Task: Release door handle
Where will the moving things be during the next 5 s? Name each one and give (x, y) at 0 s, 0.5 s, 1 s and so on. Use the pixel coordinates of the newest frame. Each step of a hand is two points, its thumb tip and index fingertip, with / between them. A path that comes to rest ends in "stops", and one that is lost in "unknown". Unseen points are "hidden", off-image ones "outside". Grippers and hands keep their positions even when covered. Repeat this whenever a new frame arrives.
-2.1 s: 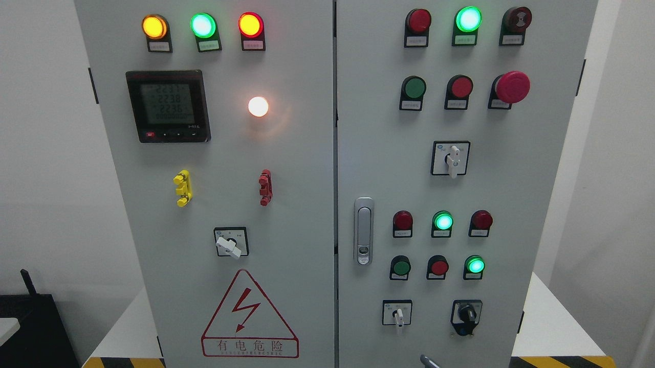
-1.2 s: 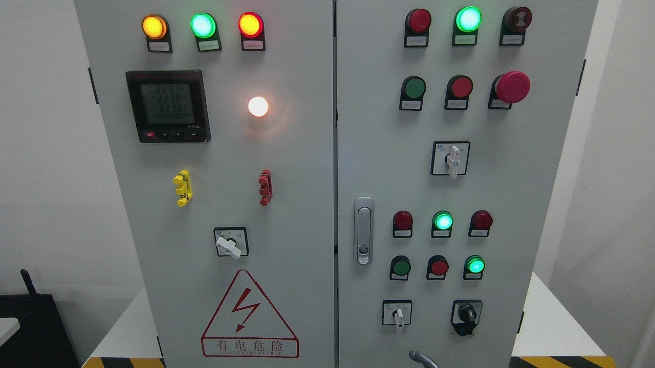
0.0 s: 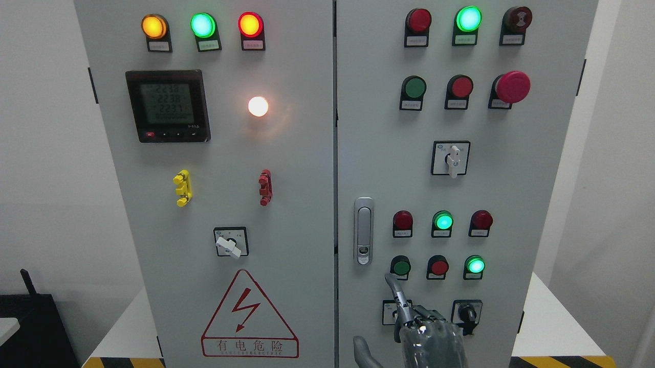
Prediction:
grey robot hand: (357, 338)/(389, 276) (342, 330)/(366, 269) (337, 323)/(359, 263) (339, 319)/(361, 260) (342, 317)/(363, 259) (343, 317)/(363, 259) (343, 320)/(362, 259) (343, 318)/(364, 257) (343, 315)/(365, 256) (348, 308)/(369, 273) (354, 300)/(377, 277)

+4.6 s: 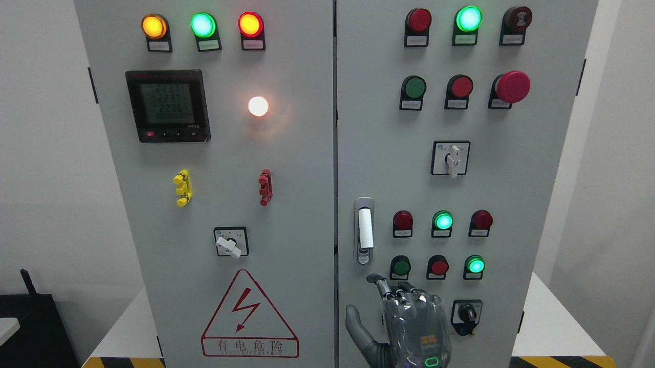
grey robot hand: (350, 307)/(369, 278) (355, 298)/(379, 277) (360, 290)/(389, 276) (362, 284)/(394, 275) (359, 280)/(391, 271) (357, 275)/(389, 265) (356, 267)/(388, 258) (354, 259)/(386, 251) (354, 253)/(386, 245) (354, 248)/(385, 240) (353, 246)/(385, 238)

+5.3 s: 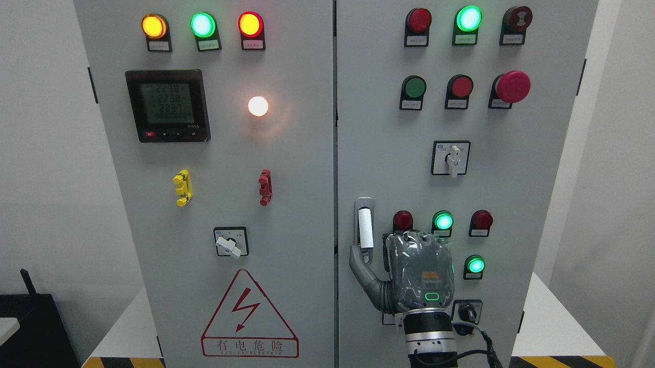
grey robot hand: (354, 245)/(386, 237) (356, 245)/(388, 236) (358, 244)/(391, 236) (361, 243)/(395, 236) (364, 242)/(399, 235) (367, 241)/(402, 234) (370, 241)/(404, 234) (373, 241)/(407, 234) (376, 241)/(410, 233) (380, 240)/(413, 232) (384, 237)/(416, 229)

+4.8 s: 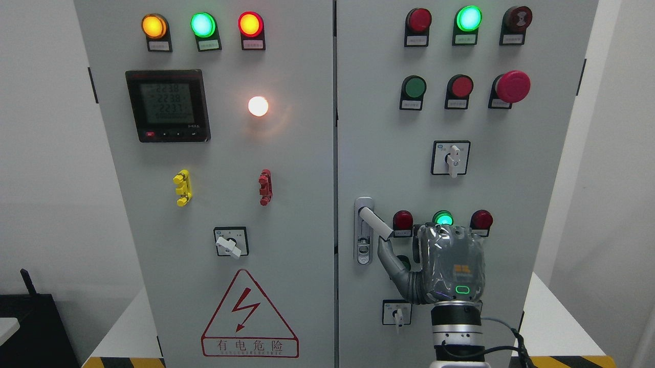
grey robot hand: (383, 238)/(416, 230) (385, 236)/(418, 228) (387, 234)/(420, 225) (389, 231)/(422, 222) (389, 231)/(421, 223) (389, 231)/(421, 224) (385, 244)/(417, 235) (381, 260)/(411, 250) (385, 280)/(411, 279) (422, 285)/(428, 253) (446, 287)/(457, 222)

